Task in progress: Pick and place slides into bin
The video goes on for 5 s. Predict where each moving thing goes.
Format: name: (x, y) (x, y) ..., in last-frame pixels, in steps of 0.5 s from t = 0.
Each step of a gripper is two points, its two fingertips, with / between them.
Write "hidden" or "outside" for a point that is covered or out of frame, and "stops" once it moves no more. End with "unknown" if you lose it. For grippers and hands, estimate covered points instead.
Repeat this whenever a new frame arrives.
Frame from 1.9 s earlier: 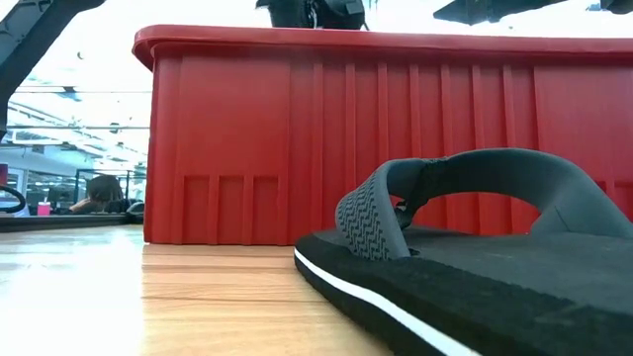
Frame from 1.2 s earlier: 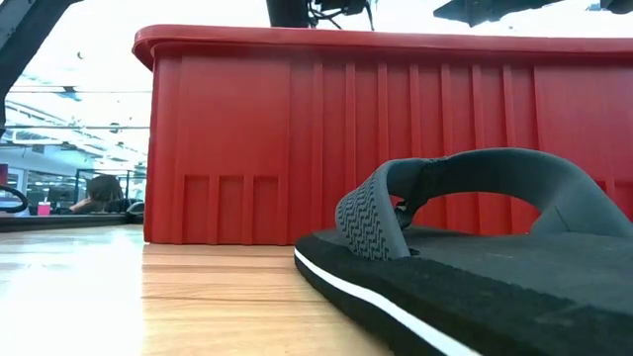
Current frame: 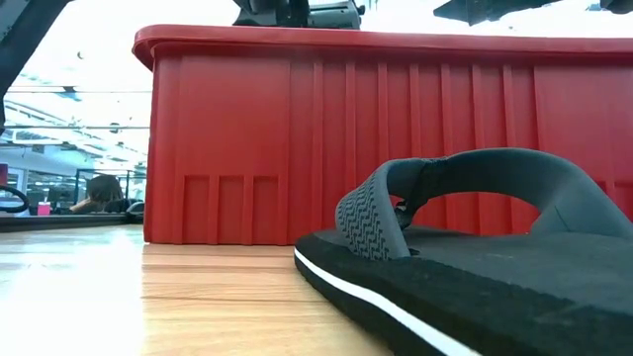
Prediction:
left gripper: (275, 136)/(312, 136) (272, 114)/(316, 114) (254, 75)/(292, 75) (261, 36)/(281, 27) outside outside outside outside outside outside outside
right gripper: (434, 15)/(470, 24) (434, 15)/(470, 24) (434, 15)/(471, 25) (445, 6)/(485, 14) outside outside outside outside (596, 108)/(604, 86) (520, 141)/(512, 105) (518, 154)/(562, 168)

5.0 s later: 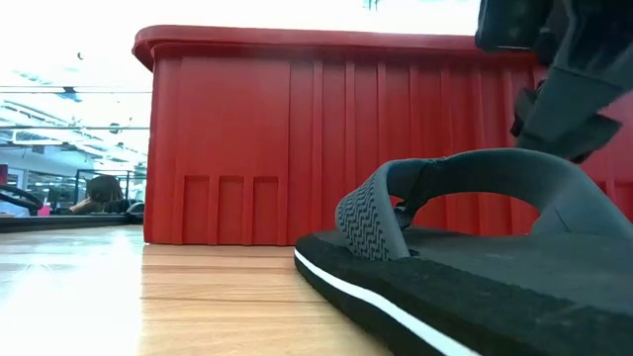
black flip-flop with gray strap: (494, 263) (477, 266) (477, 267) (473, 261) (459, 196) (467, 69) (516, 3) hidden hidden hidden hidden
right gripper: (518, 154)/(562, 168) (494, 150)/(543, 179) (479, 156)/(530, 181) (485, 184)/(526, 196) (474, 168)/(500, 171) (457, 32)/(481, 35) outside outside (394, 44)/(415, 44) (415, 85)/(435, 87) (438, 112)/(458, 114)

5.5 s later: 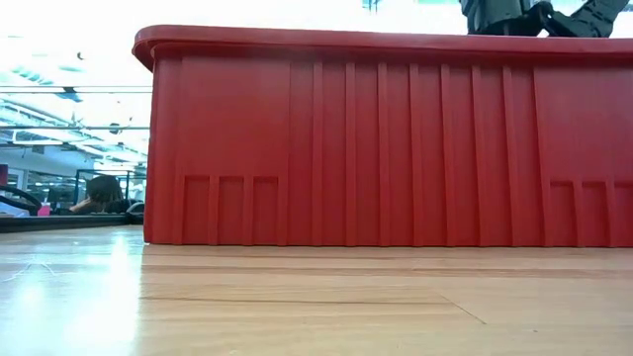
right gripper: (460, 133)/(480, 136) (463, 133)/(483, 136) (465, 138)/(485, 141) (461, 142)/(492, 145) (458, 143)/(497, 146) (458, 143)/(497, 146) (460, 119)/(497, 122) (434, 63)/(472, 70) (431, 21)/(470, 34) (435, 39)/(471, 49) (440, 81)/(472, 84)

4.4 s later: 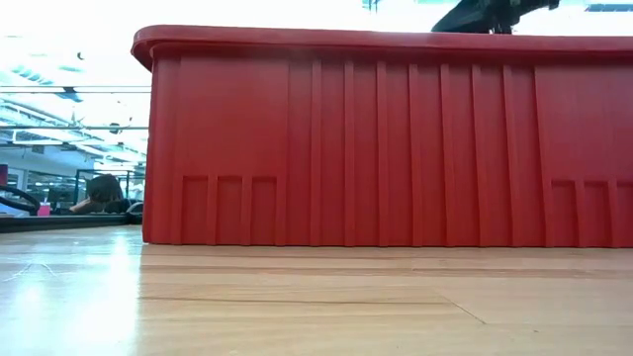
right gripper: (432, 31)/(470, 42) (445, 74)/(477, 77) (420, 109)/(453, 111) (420, 124)/(453, 127) (420, 129)/(453, 132) (420, 135)/(453, 137) (422, 138)/(452, 140) (427, 138)/(451, 140) (428, 138)/(450, 140) (428, 138)/(450, 140) (433, 122)/(457, 125)

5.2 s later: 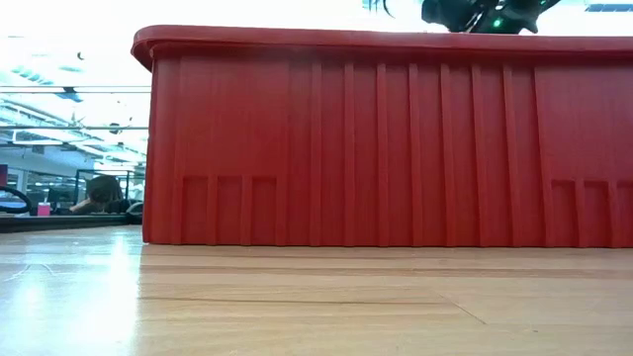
right gripper: (435, 114)/(460, 117) (445, 79)/(470, 81) (483, 11)/(493, 5) outside outside outside outside outside outside outside (601, 21)/(600, 8)

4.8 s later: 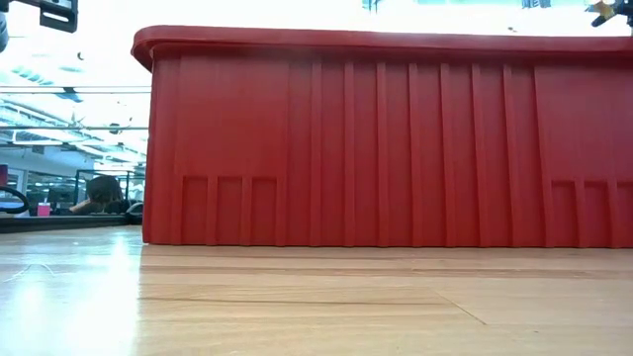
right gripper: (592, 25)/(587, 9) (614, 16)/(618, 7) outside outside outside outside outside outside outside outside outside

